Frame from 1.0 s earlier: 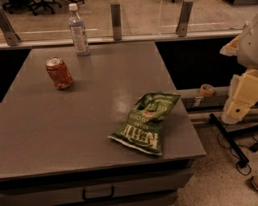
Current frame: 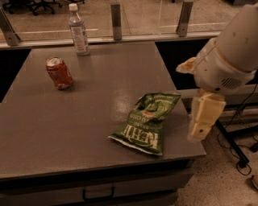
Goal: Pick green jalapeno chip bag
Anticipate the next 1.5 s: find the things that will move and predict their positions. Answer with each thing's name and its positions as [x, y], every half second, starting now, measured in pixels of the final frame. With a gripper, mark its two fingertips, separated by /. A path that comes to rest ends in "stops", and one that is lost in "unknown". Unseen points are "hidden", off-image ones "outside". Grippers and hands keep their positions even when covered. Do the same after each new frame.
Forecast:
robot gripper with yellow fingers: [177, 70]/[193, 140] [153, 82]/[168, 145] [139, 103]/[149, 140] [138, 104]/[144, 131]

